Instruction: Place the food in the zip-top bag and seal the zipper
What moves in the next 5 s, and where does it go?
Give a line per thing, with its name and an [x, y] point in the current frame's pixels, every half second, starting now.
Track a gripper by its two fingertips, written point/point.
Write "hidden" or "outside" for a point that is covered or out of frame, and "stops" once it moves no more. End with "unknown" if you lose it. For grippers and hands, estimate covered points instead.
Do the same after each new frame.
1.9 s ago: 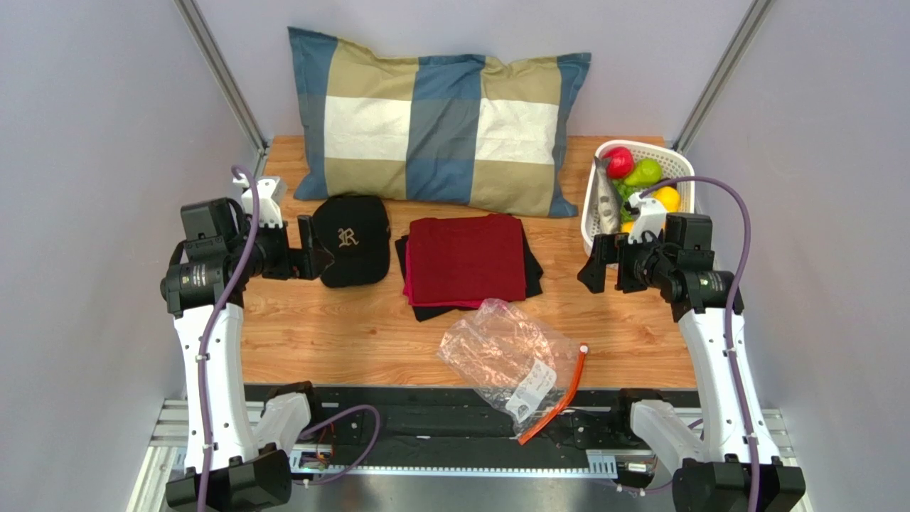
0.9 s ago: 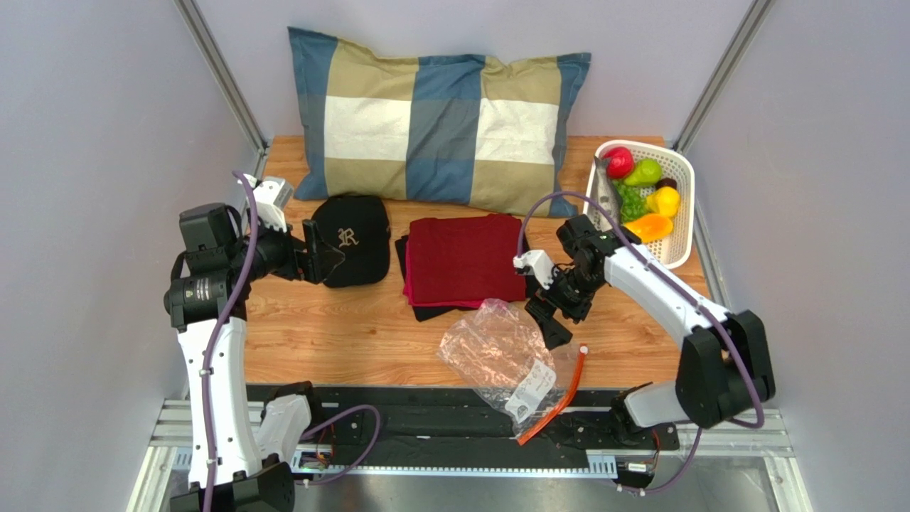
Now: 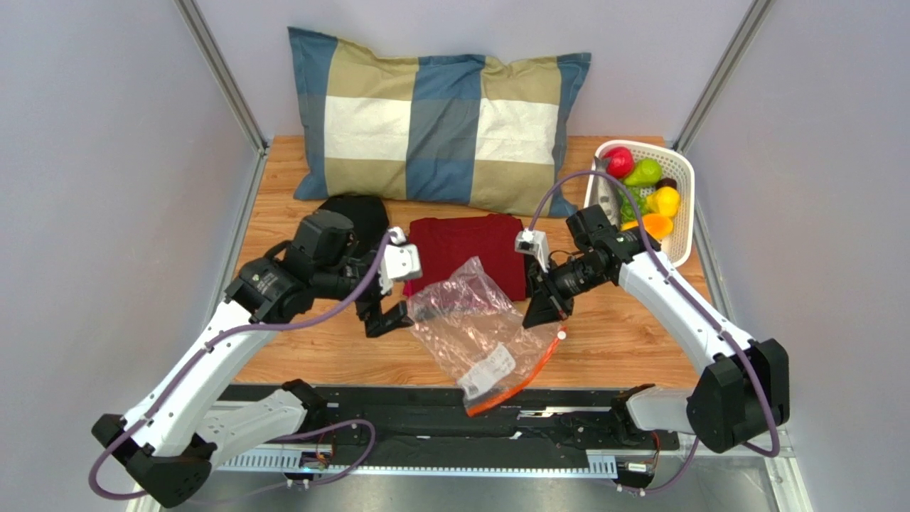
clear zip-top bag with orange zipper: [482, 337] [467, 312] [469, 297] [470, 283] [477, 276] [491, 280] [501, 271] [512, 263] stops
left gripper: [411, 316]/[373, 336] [464, 305]/[423, 307] [492, 320]/[445, 321] [495, 290]/[471, 284] [506, 257]/[495, 262] [524, 264]/[515, 264] [519, 254]/[512, 254] [476, 250]/[471, 250] [482, 258]/[476, 258] [484, 268]/[479, 268] [505, 260]/[500, 260]
right gripper: [525, 324]/[529, 327] [497, 304]/[500, 309] [492, 289]/[495, 293] [487, 252]/[496, 267] [546, 203]/[564, 221] [546, 248]/[551, 253] [547, 261]/[550, 266] [560, 265]/[563, 269] [547, 273]/[550, 277] [548, 271]/[551, 275] [575, 228]/[585, 233]

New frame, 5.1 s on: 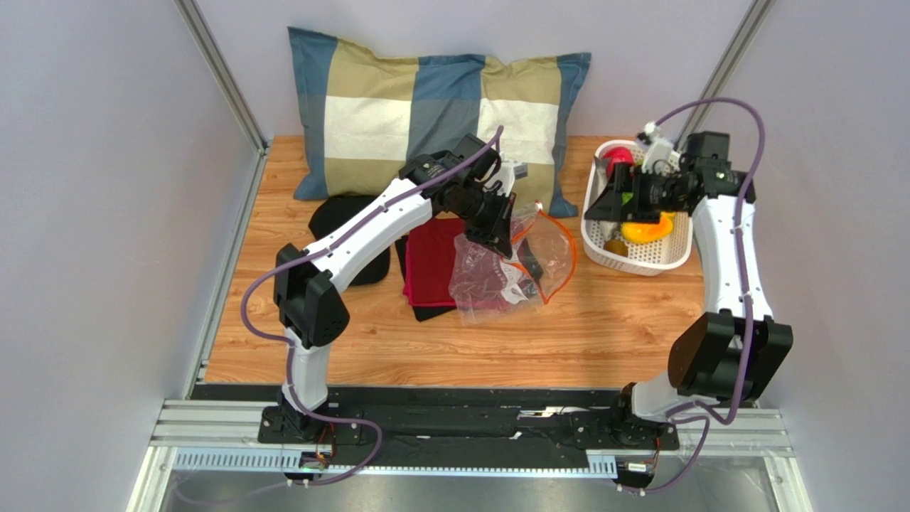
clear zip-top bag with orange zipper: [512, 265] [512, 257] [512, 258] [512, 259] [511, 258] [529, 248] [545, 250] [538, 264] [521, 266] stops
grey toy fish: [606, 199] [606, 199] [604, 202] [606, 202] [621, 166] [580, 180] [555, 216] [546, 239] [533, 270] [524, 285] [522, 285]
left gripper: [512, 256]/[508, 256] [519, 245]/[515, 245] [516, 246]/[512, 246] [516, 247]/[512, 248] [519, 247]/[515, 248] [527, 229]/[523, 232] [534, 230]/[530, 234] [534, 238]/[530, 241] stops
right gripper: [584, 213]/[597, 219] [617, 171]/[637, 177] [592, 188]/[613, 189] [604, 187]/[612, 189] [621, 151]/[628, 157] [581, 169]/[586, 174] [556, 200]/[560, 205] [545, 221]/[549, 226] [535, 244]/[562, 257] [553, 240]/[582, 260] [601, 205]/[623, 222]

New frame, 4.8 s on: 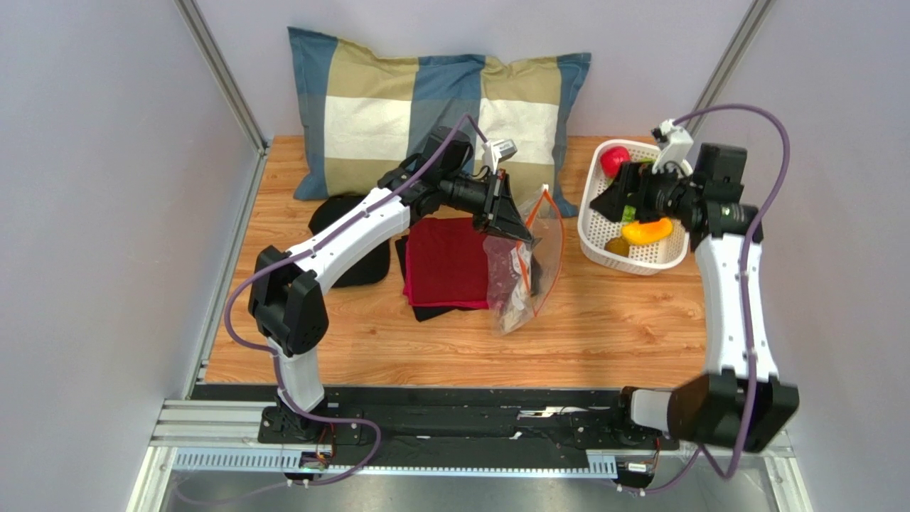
orange toy mango: [647, 229] [647, 230] [649, 233] [648, 221] [609, 180] [561, 197] [551, 230] [537, 275] [527, 296] stops
right gripper: [591, 205]/[614, 220] [615, 205]/[637, 224] [623, 219]/[646, 239] [624, 216]/[646, 235] [594, 182]/[617, 196] [550, 200]/[574, 214] [538, 235]/[565, 249] [558, 212]/[585, 226] [614, 186]/[631, 193] [642, 191]/[659, 190] [650, 201]/[668, 197]

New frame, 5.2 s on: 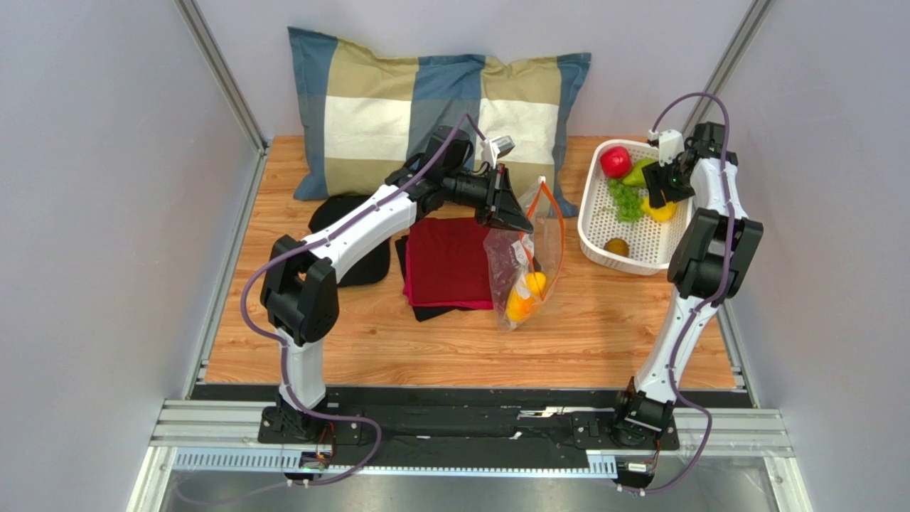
yellow toy fruit: [658, 206] [656, 197] [621, 164] [561, 224] [548, 237] [543, 257] [529, 269] stops
right gripper: [653, 205]/[670, 199] [657, 199]/[673, 196] [627, 169]/[643, 183] [566, 237]/[572, 221] [543, 240]/[554, 250] [542, 234]/[561, 267] [588, 226]/[615, 241] [615, 171]/[640, 175] [609, 167]/[631, 169] [605, 168]/[625, 171] [612, 170]/[628, 173]

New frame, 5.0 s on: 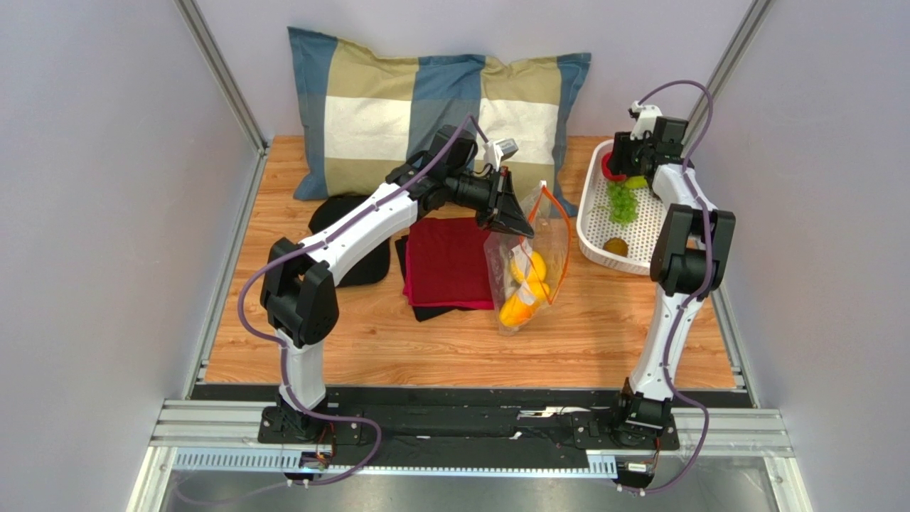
yellow toy fruit: [528, 267] [526, 270] [526, 270] [529, 278] [528, 286] [527, 286] [526, 285] [526, 286] [525, 287] [525, 289] [530, 293]
red toy apple: [616, 166] [609, 152] [566, 196] [546, 247] [532, 269] [532, 268] [530, 266] [532, 268] [530, 270] [527, 273] [526, 278]
green toy pear: [641, 176] [642, 175] [643, 175] [643, 175] [643, 175] [643, 175] [642, 177] [638, 176] [622, 145] [535, 223] [536, 244]
left gripper: [535, 233]/[530, 236] [530, 239]/[526, 241] [528, 240]/[524, 243] [526, 239]/[522, 242] [526, 240]/[522, 243] [527, 238]/[523, 241] [525, 235]/[520, 238] [524, 238]/[520, 241] stops
right gripper: [613, 171]/[628, 174] [606, 157]/[626, 172] [567, 200]/[590, 216] [543, 251]/[567, 265] [567, 202]/[593, 221] [626, 168]/[650, 174] [627, 169]/[651, 179] [625, 173]/[647, 184] [609, 145]/[627, 167] [522, 240]/[553, 262] [527, 253]/[552, 272]

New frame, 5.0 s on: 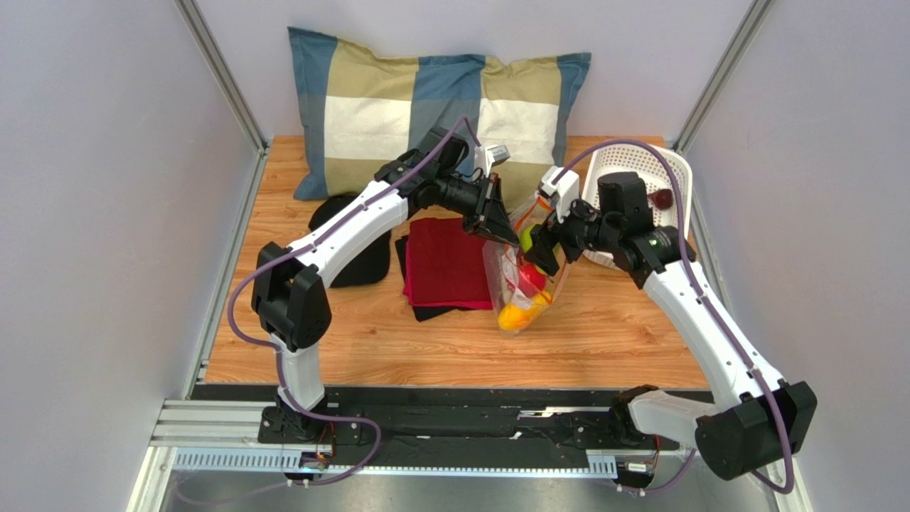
clear zip-top bag with orange zipper: [528, 263] [526, 263] [529, 267] [519, 279] stops
orange toy mango: [523, 310] [522, 310] [518, 313] [499, 326] stops
yellow toy fruit: [530, 293] [532, 293] [529, 299] [511, 310] [502, 307] stops
red toy apple: [526, 277] [518, 280] [512, 282] [499, 295] stops
green toy pear: [536, 243] [540, 257] [535, 257] [515, 267] stops
dark purple toy fruit: [661, 199] hidden hidden hidden hidden [661, 199] [663, 200] [661, 203] [652, 206] [641, 195] [556, 203]
left gripper: [519, 242]/[515, 245] [518, 242]/[513, 245] [509, 247]/[505, 250] [498, 252]/[493, 255] [497, 262]/[493, 264] [502, 257]/[498, 258] stops
right gripper: [526, 255]/[552, 273] [537, 233]/[563, 258] [561, 249]/[576, 259] [555, 259]/[567, 267] [572, 235]/[599, 248] [637, 191]/[665, 191] [645, 195]/[669, 194] [647, 200]/[668, 199] [640, 208]/[657, 211] [631, 195]/[647, 199] [547, 209]/[563, 199]

